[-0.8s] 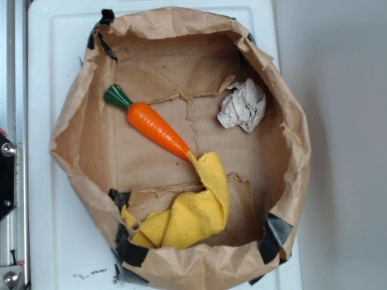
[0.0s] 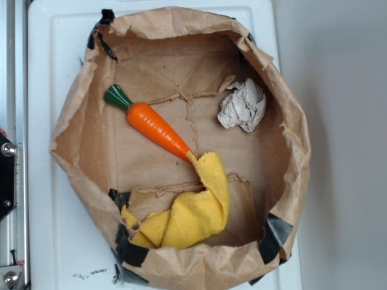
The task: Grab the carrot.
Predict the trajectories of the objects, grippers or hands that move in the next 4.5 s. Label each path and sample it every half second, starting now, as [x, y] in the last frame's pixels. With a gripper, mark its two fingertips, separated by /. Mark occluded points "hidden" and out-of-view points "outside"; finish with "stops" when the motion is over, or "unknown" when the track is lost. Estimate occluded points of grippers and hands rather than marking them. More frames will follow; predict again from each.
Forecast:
black robot gripper: outside outside [82, 198]/[128, 76] [100, 186]/[147, 77] [117, 174]/[165, 78] [132, 163]/[173, 83] [145, 158]/[176, 92] [155, 161]/[179, 106] [160, 151]/[175, 120] [156, 147]/[167, 126]

